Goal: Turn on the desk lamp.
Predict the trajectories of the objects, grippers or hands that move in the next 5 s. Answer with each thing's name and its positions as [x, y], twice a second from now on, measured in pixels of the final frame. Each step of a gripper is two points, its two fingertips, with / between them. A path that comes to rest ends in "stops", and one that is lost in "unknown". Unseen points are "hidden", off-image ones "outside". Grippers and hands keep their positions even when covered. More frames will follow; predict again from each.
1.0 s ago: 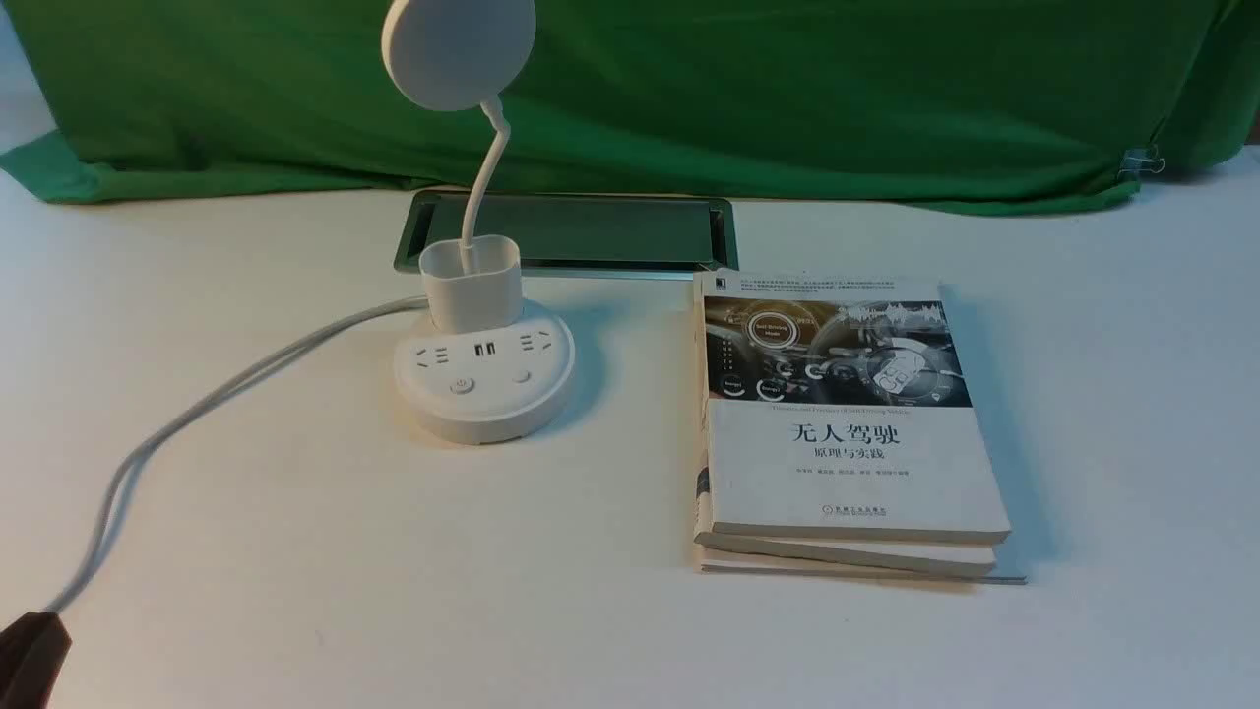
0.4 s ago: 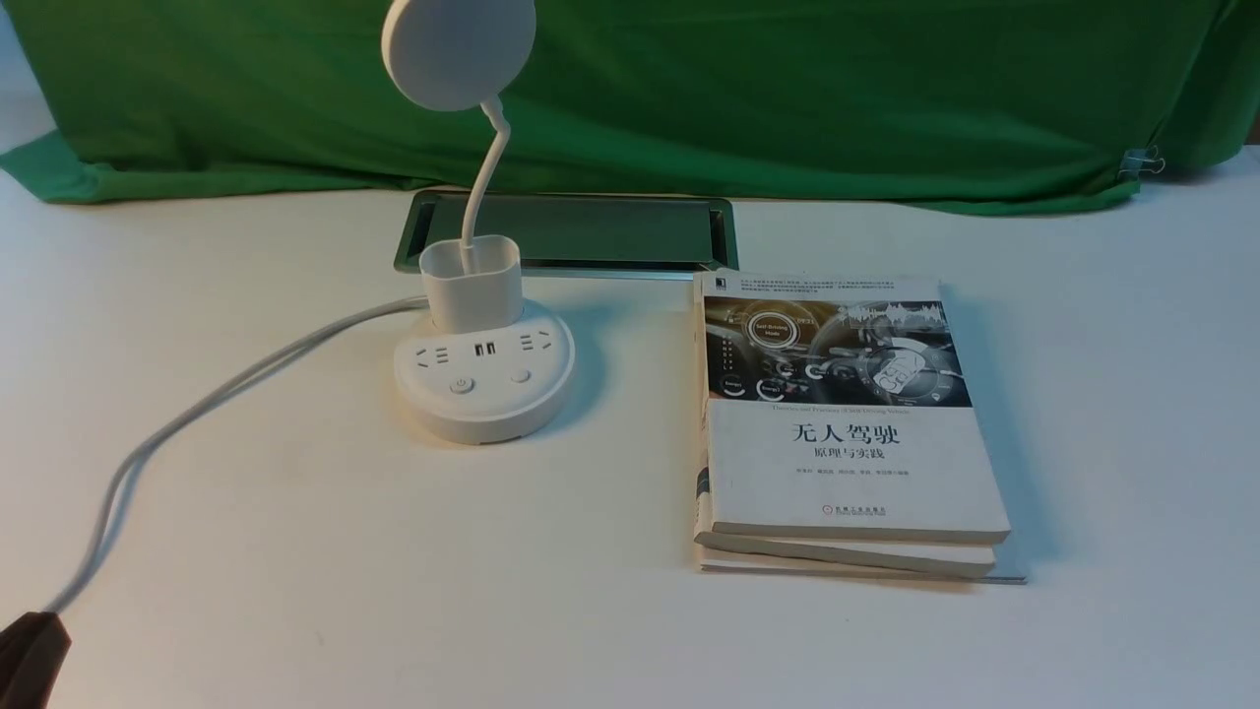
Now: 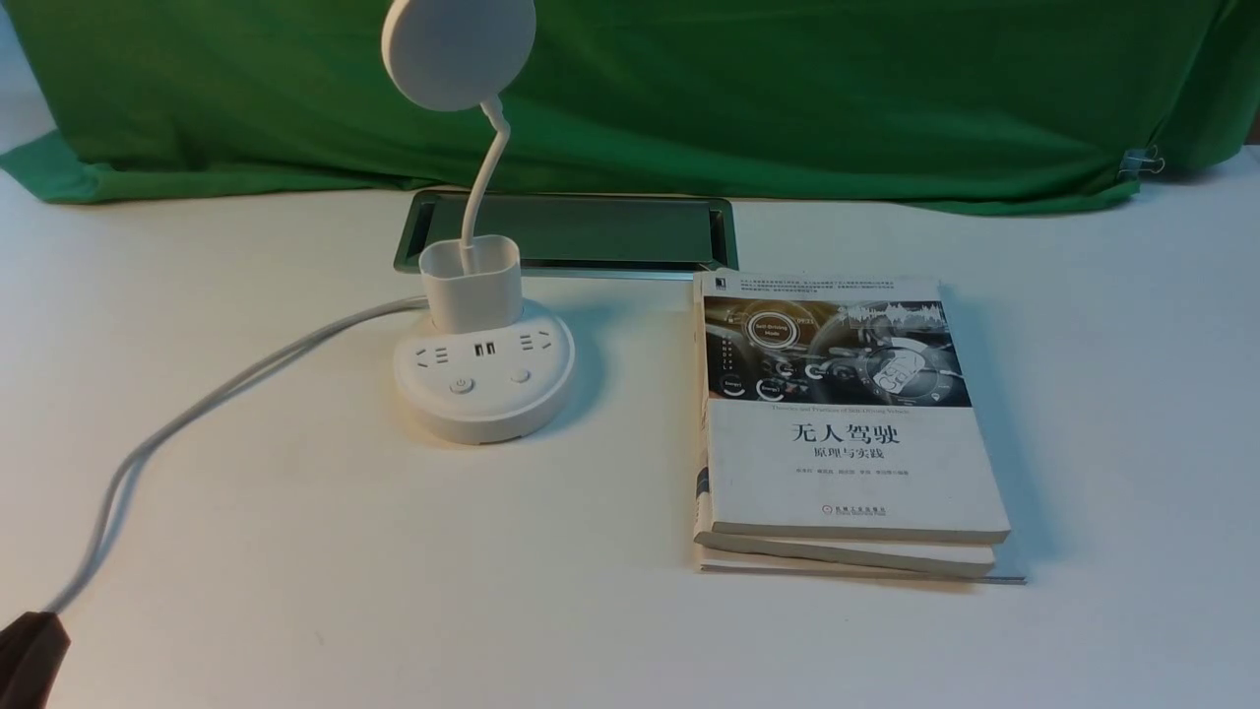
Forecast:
robot's left gripper: [49, 614]/[50, 614] outside outside [153, 374]/[154, 374] [501, 409]/[501, 409] [539, 333]/[540, 334] [533, 351]/[533, 351] [533, 342]/[533, 342] [536, 338]/[536, 338] [550, 359]/[550, 359] [551, 357]/[552, 357]

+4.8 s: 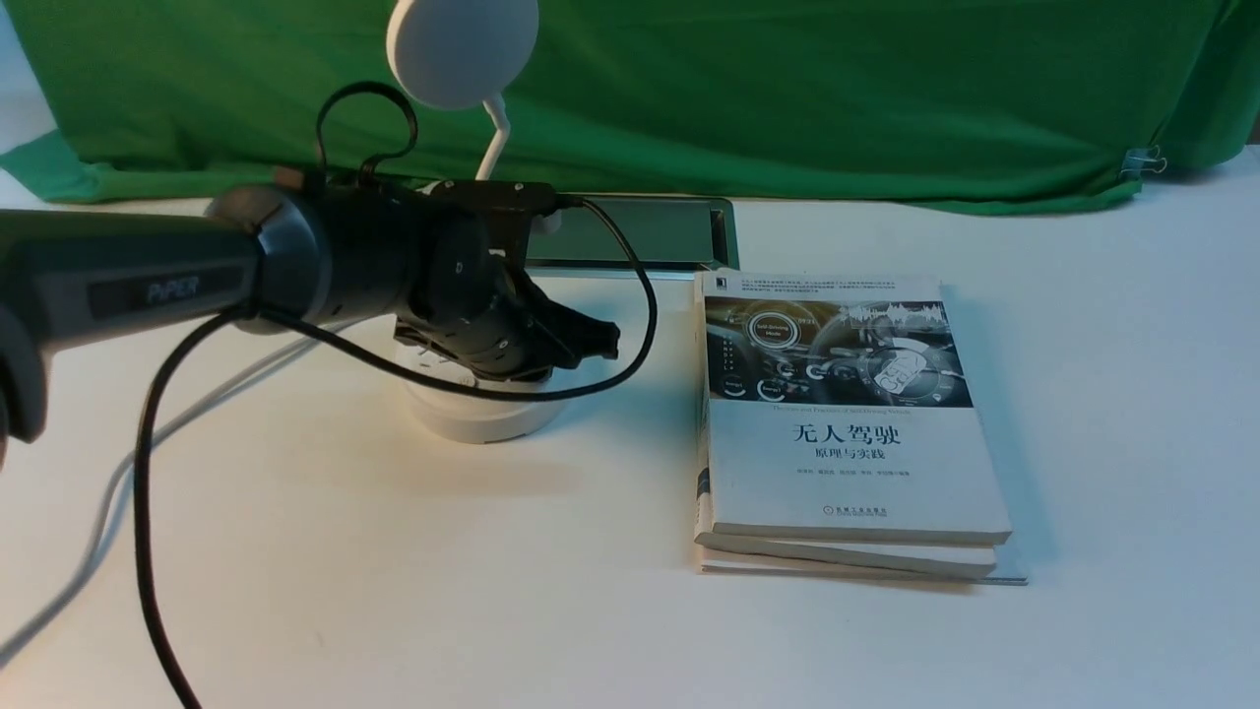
robot's left gripper: [553, 367]/[553, 367] [538, 358]/[538, 358] [535, 345]/[535, 345] [540, 349]/[541, 349] [526, 347]/[527, 347] [367, 292]/[367, 292] [200, 428]/[200, 429] outside [80, 632]/[81, 632] stops

